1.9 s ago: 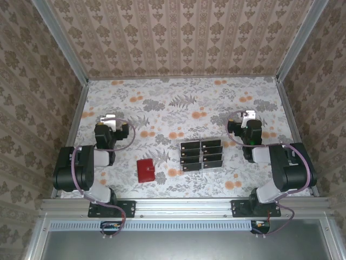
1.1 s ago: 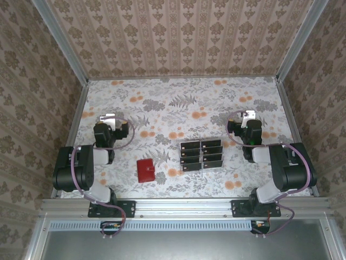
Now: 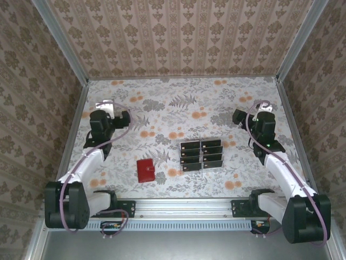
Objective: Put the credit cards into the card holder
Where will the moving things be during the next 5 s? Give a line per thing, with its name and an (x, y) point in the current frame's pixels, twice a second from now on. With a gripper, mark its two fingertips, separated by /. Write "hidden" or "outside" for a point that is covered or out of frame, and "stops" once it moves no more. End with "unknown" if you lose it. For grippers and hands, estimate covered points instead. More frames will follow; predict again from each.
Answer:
clear rack with black cards: (202, 155) (202, 155) (202, 155) (202, 155) (202, 155) (205, 154) (207, 152) (207, 151) (207, 151) (212, 148) (217, 142)
robot's left gripper: (106, 111)/(126, 110) (143, 124)/(161, 127) (165, 137)/(181, 137) (174, 143)/(190, 142) (177, 145)/(194, 141) (185, 139)/(201, 134) (193, 124)/(208, 119) (177, 127)/(192, 121) (181, 145)/(197, 141) (190, 141)/(206, 136) (198, 127)/(213, 122)
robot's right gripper: (238, 111)/(257, 117) (223, 134)/(238, 140) (215, 150)/(230, 155) (215, 153)/(230, 159) (214, 154)/(229, 161) (214, 151)/(228, 159) (215, 147)/(228, 155) (217, 143)/(231, 152) (218, 148)/(232, 157) (218, 151)/(232, 161) (217, 147)/(230, 157)

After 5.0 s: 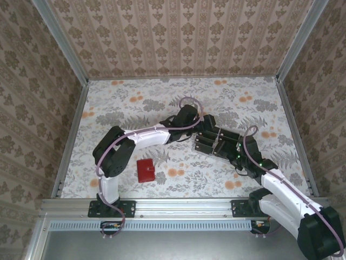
red card holder: (145, 170) (145, 170) (145, 170) (145, 170) (145, 170) (145, 170) (146, 170) (149, 167) (162, 151) (165, 150) (165, 150)
robot's left gripper: (198, 128)/(213, 122) (195, 119)/(210, 113) (172, 115)/(186, 109) (124, 125)/(138, 115) (103, 129)/(115, 116) (102, 132)/(113, 118) (101, 131)/(112, 118) (103, 131)/(113, 117) (123, 136)/(136, 126) (142, 144)/(154, 135) (151, 145)/(160, 138)
robot's right gripper: (217, 148)/(230, 157) (217, 143)/(231, 154) (221, 140)/(235, 148) (175, 154)/(190, 152) (148, 170)/(157, 166) (143, 169)/(151, 165) (147, 168)/(151, 166) (152, 164)/(152, 164) (165, 147)/(165, 147) (168, 146)/(168, 146) (167, 144)/(168, 144)

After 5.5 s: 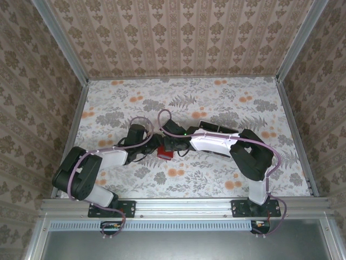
red card holder: (166, 149) (165, 148) (167, 151) (165, 149) (164, 149) (162, 151) (162, 153) (162, 154) stops
robot's left gripper: (159, 144)/(164, 140) (160, 143)/(160, 143) (148, 143)/(157, 137) (147, 143)/(157, 138) (151, 144)/(161, 140) (148, 147)/(157, 143) (144, 152)/(153, 149) (141, 155)/(151, 151) (140, 156)/(150, 152) stops
robot's right gripper: (169, 144)/(170, 144) (178, 144)/(178, 144) (174, 143)/(175, 143) (168, 138)/(168, 138) (167, 138)/(168, 138) (170, 141)/(171, 141) (183, 151)/(184, 152) (183, 148)/(188, 149) (172, 143)/(181, 143) (163, 150)/(173, 150) (163, 153)/(173, 153)

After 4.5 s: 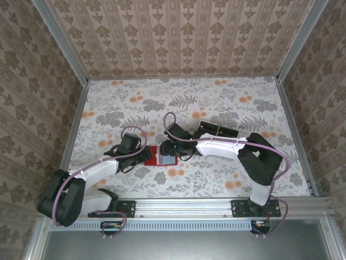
robot's left gripper: (140, 157)/(149, 154) (140, 157)/(149, 154) (137, 155)/(148, 150) (132, 151)/(143, 147) (141, 160)/(152, 158) (145, 161)/(156, 159) (145, 160)/(157, 159) (141, 153)/(154, 151) (147, 158)/(158, 157) stops
robot's right gripper: (163, 150)/(173, 150) (163, 153)/(173, 153) (158, 152)/(167, 153) (157, 150)/(166, 152) (154, 149)/(163, 152) (153, 148)/(162, 152) stops

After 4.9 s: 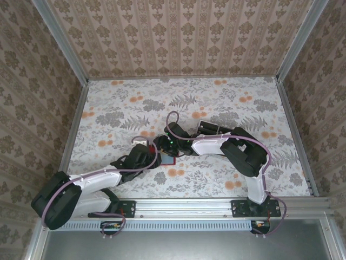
robot's left gripper: (146, 157)/(158, 156) (147, 156)/(158, 155) (147, 156)/(158, 155) (147, 155)/(158, 154) (146, 156)/(158, 155) (138, 154)/(152, 151) (138, 158)/(152, 156) (140, 157)/(154, 156) stops
robot's right gripper: (154, 146)/(162, 151) (156, 142)/(164, 146) (162, 143)/(171, 146) (163, 145)/(172, 149) (161, 146)/(170, 149) (152, 144)/(161, 147) (162, 142)/(172, 144) (161, 145)/(171, 147) (159, 144)/(169, 146) (157, 144)/(167, 146) (153, 147)/(163, 149)

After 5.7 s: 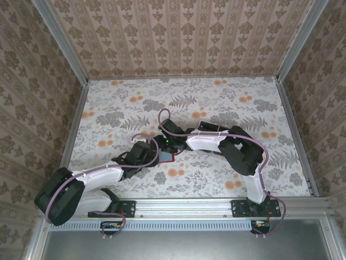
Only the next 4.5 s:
robot's left gripper: (142, 156)/(155, 156) (143, 155)/(156, 154) (144, 154)/(157, 153) (144, 154)/(157, 153) (144, 154)/(156, 153) (144, 154)/(156, 153) (144, 154)/(157, 153) (143, 155)/(157, 154) (130, 159)/(145, 155) (126, 161)/(140, 156)
robot's right gripper: (152, 147)/(162, 149) (156, 142)/(166, 144) (159, 145)/(168, 147) (162, 143)/(172, 145) (162, 145)/(172, 148) (159, 146)/(169, 148) (160, 145)/(170, 147) (157, 146)/(167, 148) (145, 143)/(155, 144) (142, 149)/(152, 150)

